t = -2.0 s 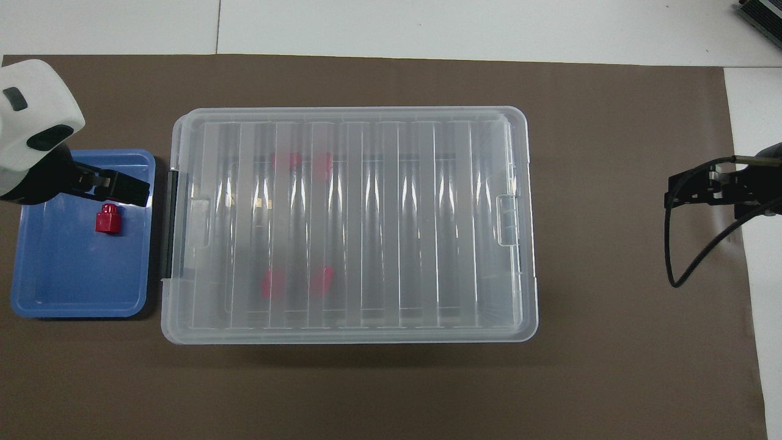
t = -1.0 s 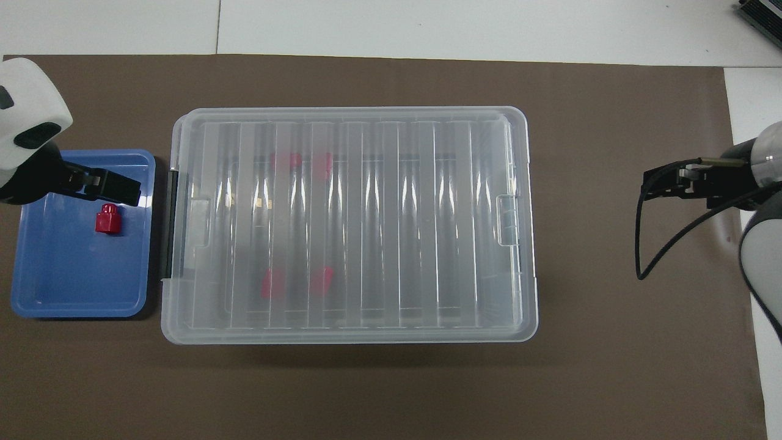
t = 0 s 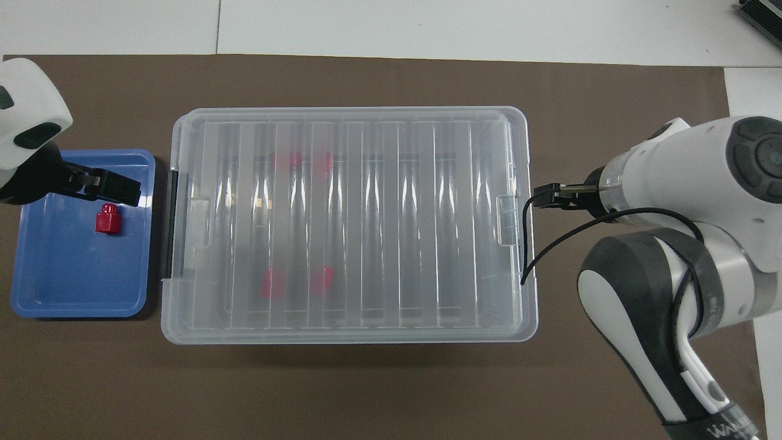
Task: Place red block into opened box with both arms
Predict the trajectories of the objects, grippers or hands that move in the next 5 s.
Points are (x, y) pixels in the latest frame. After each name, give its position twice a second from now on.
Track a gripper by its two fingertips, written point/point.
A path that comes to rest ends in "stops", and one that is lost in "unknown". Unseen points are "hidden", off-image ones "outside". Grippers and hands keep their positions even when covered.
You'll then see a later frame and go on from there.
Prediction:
clear ribbed plastic lid: (349, 225) (349, 225) (350, 225) (366, 223) (418, 222) (462, 224) (481, 224) (491, 224) stops
robot's left gripper: (132, 196)/(63, 186) (132, 196)/(63, 186) (132, 198)/(63, 188) (132, 198)/(63, 188) (130, 199)/(61, 189) (51, 193)/outside (54, 204)/outside (89, 204)/(37, 205) (105, 210)/(58, 212) (115, 214)/(69, 219) (118, 217)/(80, 220)
robot's right gripper: (591, 204)/(540, 202) (572, 205)/(523, 204) (570, 211)/(522, 210) (589, 207)/(541, 206) (634, 205)/(585, 203) (676, 209)/(627, 207) (694, 211)/(645, 208) (705, 213)/(656, 209) (710, 209)/(660, 205) (704, 206)/(651, 203) (698, 213)/(641, 209)

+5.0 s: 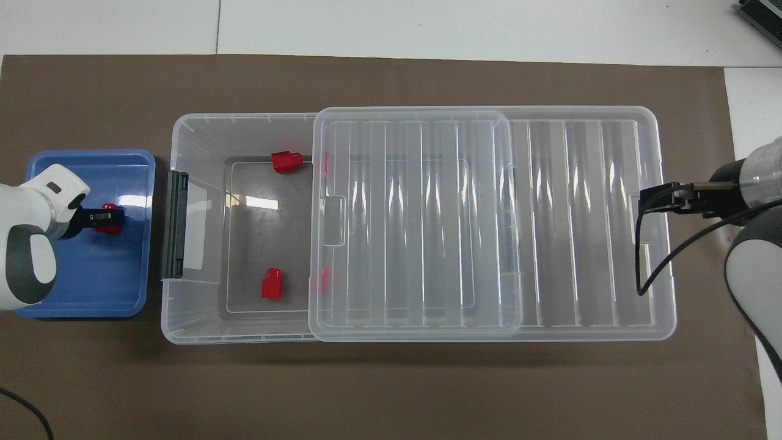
red block: (108, 220) (104, 217) (87, 204) (142, 183) (217, 174) (241, 191) (248, 207) (257, 213) stops
robot's left gripper: (117, 217)/(82, 220) (111, 218)/(95, 219) (85, 190)/(67, 192) (142, 166)/(124, 175) (233, 160)/(216, 171) (248, 179)/(232, 188) (257, 205)/(241, 210) (270, 212)/(254, 215) (268, 209)/(253, 210) stops
robot's right gripper: (700, 212)/(642, 208) (723, 196)/(659, 191) (728, 210)/(662, 202) (731, 214)/(665, 206) stops

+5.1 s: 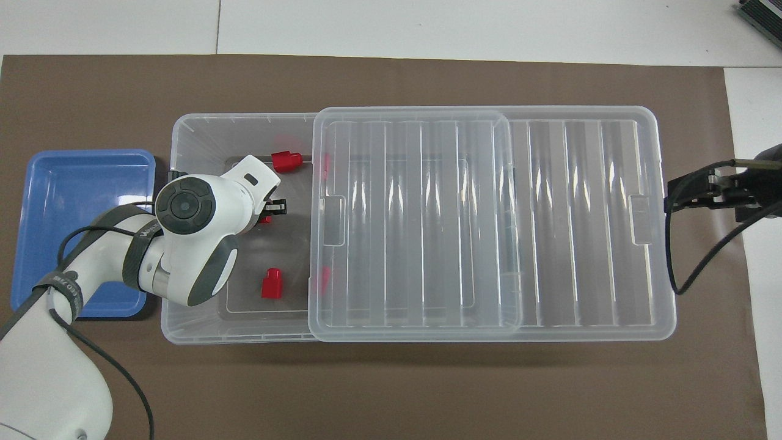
robot's left gripper: (268, 207)/(252, 208) (278, 205)/(236, 209) (276, 207)/(233, 210) (265, 208)/(219, 212) (240, 216)/(187, 220) (154, 220)/(91, 218) (78, 226)/(13, 220) (115, 211)/(52, 204) (146, 215)/(86, 210) (127, 198)/(63, 193) (136, 193)/(70, 197)
robot's right gripper: (736, 214)/(670, 206) (736, 214)/(670, 206) (736, 214)/(670, 206) (738, 214)/(673, 205) (739, 214)/(673, 205) (739, 214)/(673, 205) (742, 213)/(676, 203) (726, 207)/(688, 201) (702, 201)/(702, 201) (690, 198)/(689, 198) (679, 200)/(678, 200)

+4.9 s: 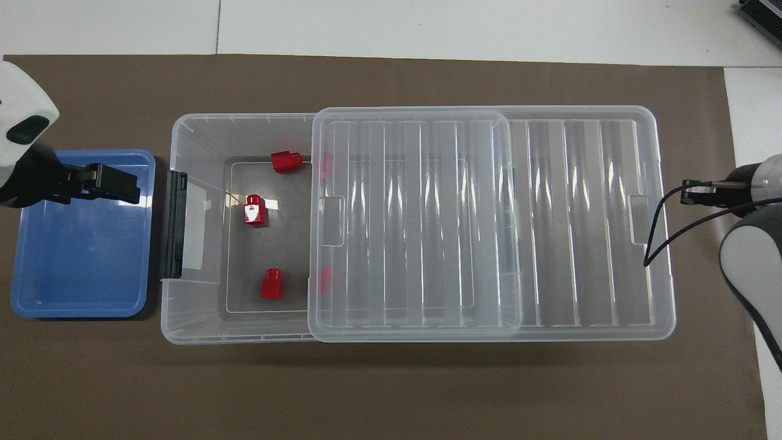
clear ribbed plastic lid: (491, 224) (491, 224) (471, 224) (424, 224) (386, 225) (367, 225) (357, 225) (352, 225) stops
robot's right gripper: (681, 199)/(680, 199) (671, 200)/(670, 200) (646, 203)/(645, 203) (604, 209)/(603, 209) (568, 216)/(567, 216) (549, 225)/(549, 225) (541, 227)/(540, 228) (537, 229)/(537, 229) (540, 227)/(540, 227) (617, 218)/(586, 216) (687, 201)/(629, 193)

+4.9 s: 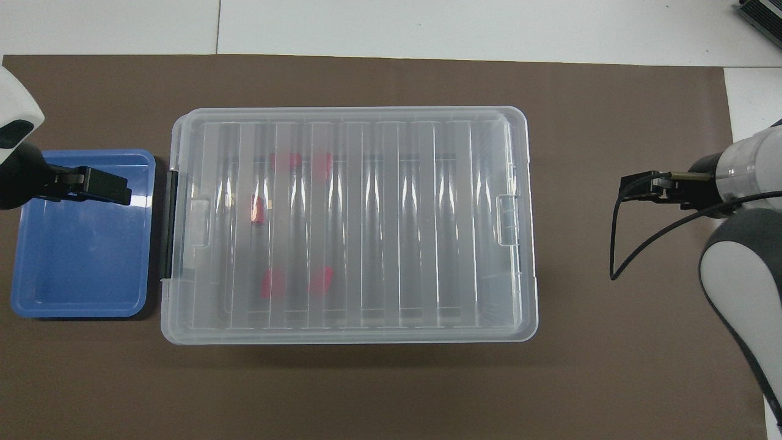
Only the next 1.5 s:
robot's right gripper: (677, 204)/(621, 196) (728, 197)/(664, 188) (748, 220)/(682, 208) (749, 222)/(683, 211)

